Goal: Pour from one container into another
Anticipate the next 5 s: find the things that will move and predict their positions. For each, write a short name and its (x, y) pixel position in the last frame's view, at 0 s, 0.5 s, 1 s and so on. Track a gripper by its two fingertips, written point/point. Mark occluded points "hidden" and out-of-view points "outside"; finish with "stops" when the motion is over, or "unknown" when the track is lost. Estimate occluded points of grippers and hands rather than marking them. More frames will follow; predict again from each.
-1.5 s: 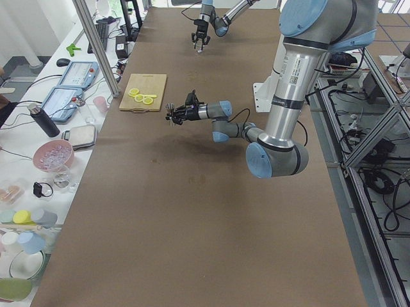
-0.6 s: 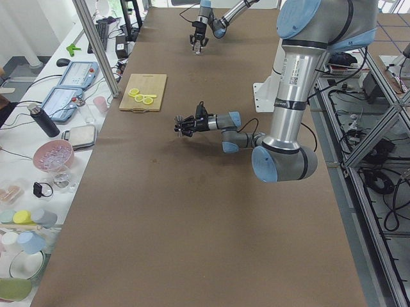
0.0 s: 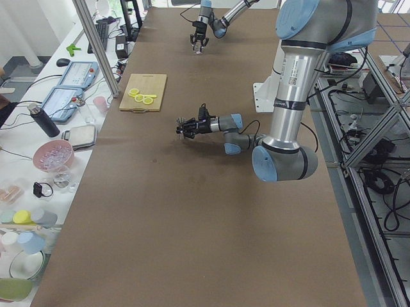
robot's left gripper: (177, 132)/(177, 129) (177, 132)/(178, 130) (177, 132)/(178, 129) (177, 133)/(178, 129) (178, 134)/(178, 130) (179, 135)/(181, 125) (181, 135)/(183, 123) (186, 130)/(188, 118) (192, 115)/(195, 103) (181, 99)/(186, 89) (154, 102)/(161, 94)
robot's right gripper: (200, 53)/(194, 52) (200, 53)/(195, 52) (200, 53)/(194, 52) (202, 53)/(193, 51) (203, 52)/(192, 50) (202, 50)/(191, 48) (200, 46)/(189, 43) (197, 40)/(186, 38) (192, 35)/(183, 33) (189, 29)/(184, 26) (192, 24)/(190, 18)

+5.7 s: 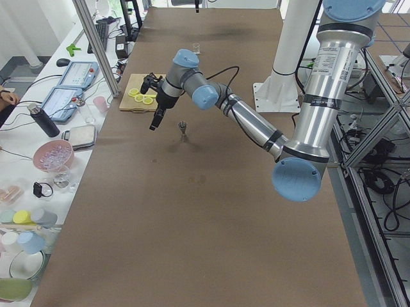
robot's left gripper: (153, 132)/(157, 119) (165, 165)/(166, 149) (173, 207)/(174, 186) (176, 236)/(176, 211) (173, 240)/(172, 215) (172, 231)/(170, 207) (174, 230)/(171, 206) (174, 230)/(172, 207) (177, 230)/(175, 207) stops
robot's right gripper: (199, 13)/(199, 7) (203, 4)/outside (203, 6)/(205, 1) stops

